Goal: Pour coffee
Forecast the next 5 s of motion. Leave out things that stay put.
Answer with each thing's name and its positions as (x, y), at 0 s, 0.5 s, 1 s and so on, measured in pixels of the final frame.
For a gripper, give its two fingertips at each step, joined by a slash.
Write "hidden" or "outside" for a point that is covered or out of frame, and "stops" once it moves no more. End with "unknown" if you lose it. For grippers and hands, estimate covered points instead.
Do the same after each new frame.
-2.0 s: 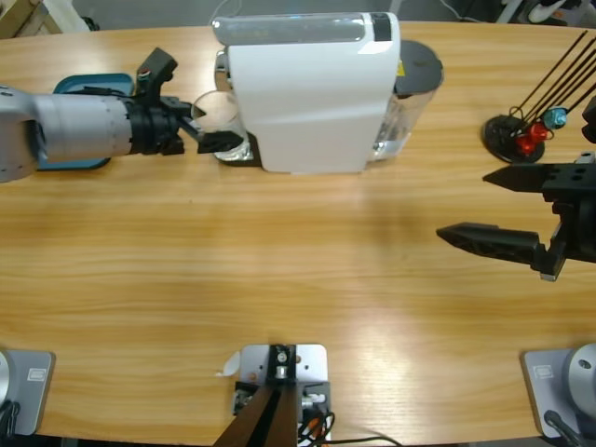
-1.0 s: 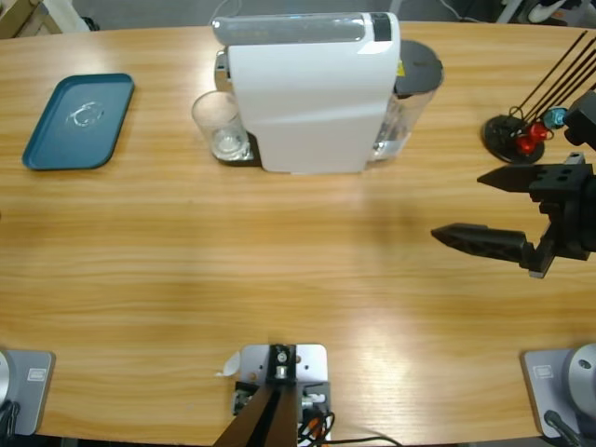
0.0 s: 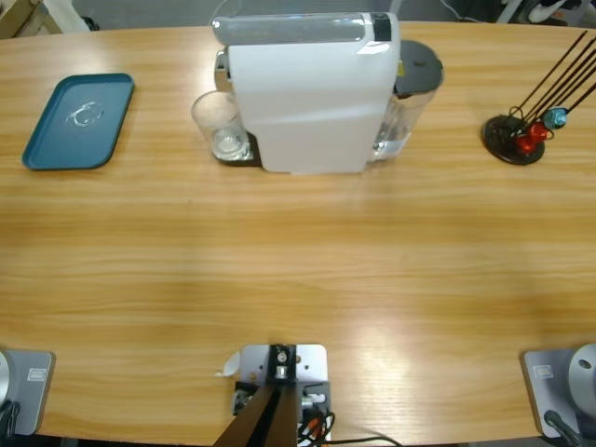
left gripper: outside outside outside outside outside outside outside outside (29, 205)/(12, 169) (63, 212)/(35, 175) (77, 222)/(48, 184)
right gripper: outside outside (380, 12)/(382, 9) (372, 13)/(375, 10) (371, 15)/(374, 12) (378, 15)/(380, 12) (385, 16)/(388, 13) (419, 70)/(433, 55) (447, 194)/(484, 151) (440, 237)/(484, 180) (440, 237)/(484, 180)

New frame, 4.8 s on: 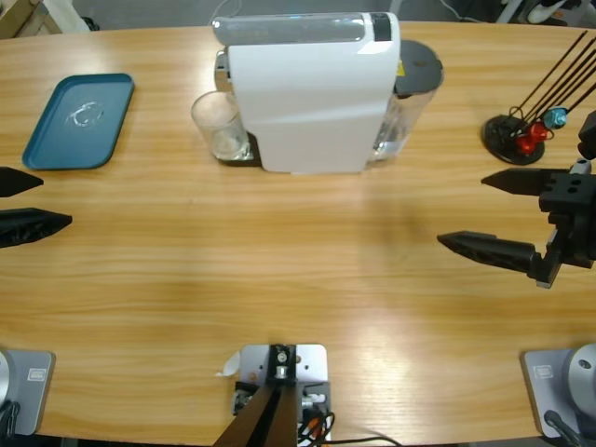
left gripper: (73, 219)/(44, 182) (83, 227)/(54, 188) (94, 236)/(65, 195) (96, 233)/(68, 193) (98, 230)/(69, 190) (99, 228)/(70, 189) (101, 228)/(72, 190) (102, 229)/(73, 191) (105, 229)/(75, 191) (112, 228)/(81, 192) (122, 225)/(91, 189)
right gripper: (437, 237)/(481, 181) (444, 237)/(488, 178) (452, 236)/(495, 176) (447, 237)/(491, 179) (443, 238)/(487, 180) (436, 240)/(480, 184) (430, 242)/(474, 188) (429, 243)/(472, 190) stops

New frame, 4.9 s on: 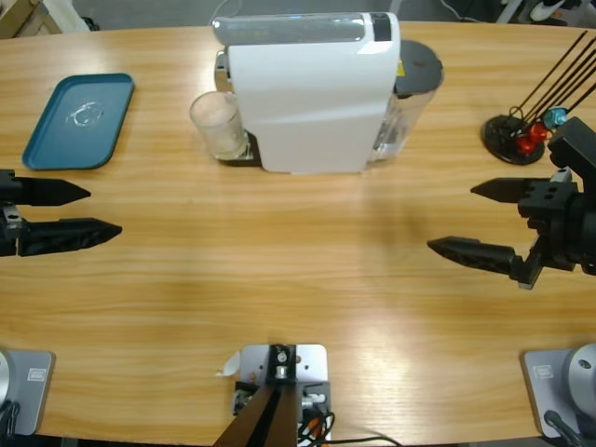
clear glass cup: (221, 125) (221, 125) (221, 125) (221, 125) (221, 125) (222, 125) (223, 125) (224, 126) (169, 119) (114, 112) (92, 108)
left gripper: (123, 229)/(91, 194) (121, 208)/(88, 170) (118, 186)/(86, 146) (198, 138)/(158, 103) (224, 140)/(186, 111) (233, 141)/(197, 114) (241, 139)/(208, 114) (250, 137)/(219, 114) (196, 126)/(163, 109) (143, 115)/(108, 105) (118, 106)/(86, 98)
right gripper: (426, 243)/(469, 191) (426, 242)/(469, 190) (425, 241)/(468, 189) (432, 238)/(476, 184) (435, 237)/(479, 183) (434, 237)/(478, 183) (434, 237)/(478, 183) (433, 237)/(478, 183) (432, 237)/(477, 183) stops

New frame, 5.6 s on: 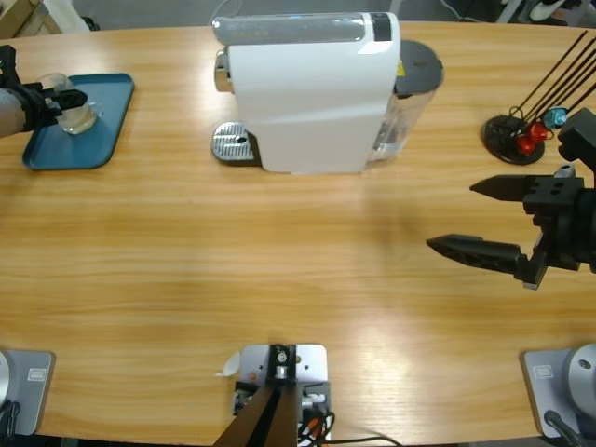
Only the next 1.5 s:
left gripper: (88, 97)/(60, 90) (103, 138)/(71, 118) (117, 180)/(82, 145) (126, 205)/(88, 161)

